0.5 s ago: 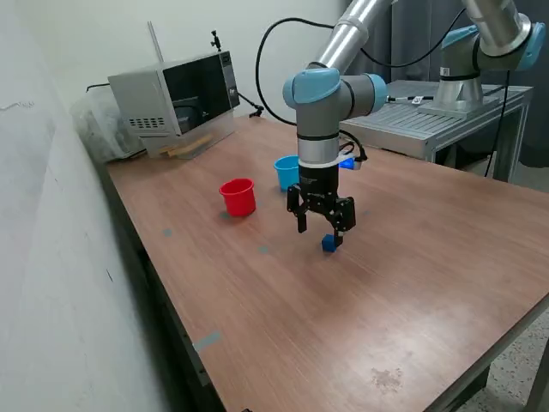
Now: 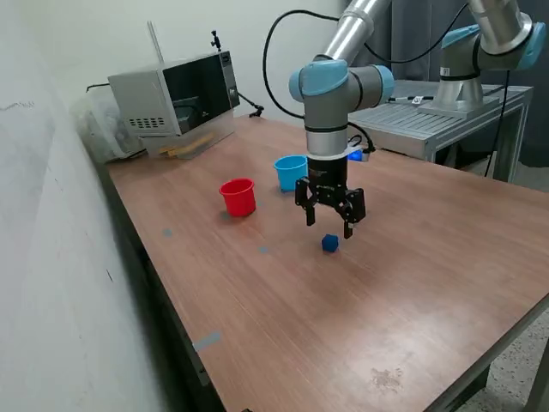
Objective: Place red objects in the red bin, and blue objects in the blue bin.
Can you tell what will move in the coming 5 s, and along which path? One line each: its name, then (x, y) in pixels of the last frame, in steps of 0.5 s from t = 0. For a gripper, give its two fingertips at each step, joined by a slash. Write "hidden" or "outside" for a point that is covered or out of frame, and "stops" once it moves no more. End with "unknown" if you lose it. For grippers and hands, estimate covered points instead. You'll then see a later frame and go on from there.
small blue cube: (330, 243) (330, 243) (330, 243) (330, 243) (330, 243) (330, 243) (330, 243) (330, 243) (329, 241) (326, 225) (300, 175)
gripper: (314, 225)/(348, 236) (316, 225)/(352, 235) (317, 226)/(354, 236) (317, 227)/(354, 236) (317, 228)/(355, 236) (317, 229)/(355, 237) (315, 230)/(352, 238) (327, 238)/(341, 241) (332, 241)/(332, 241) (329, 226)/(329, 226) (303, 171)/(303, 171)

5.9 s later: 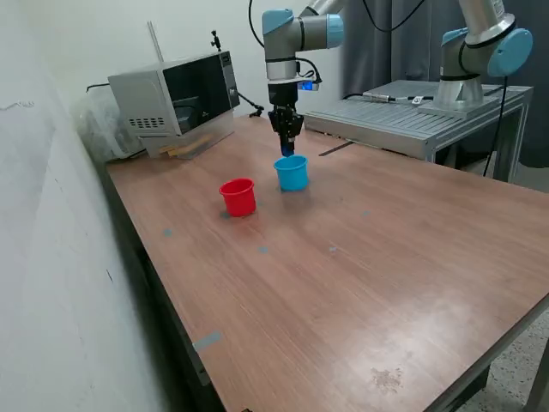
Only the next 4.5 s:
gripper: (287, 149)/(287, 149) (293, 147)/(293, 147) (284, 138)/(301, 144) (287, 123)/(305, 128) (324, 58)/(350, 57) outside outside outside outside outside

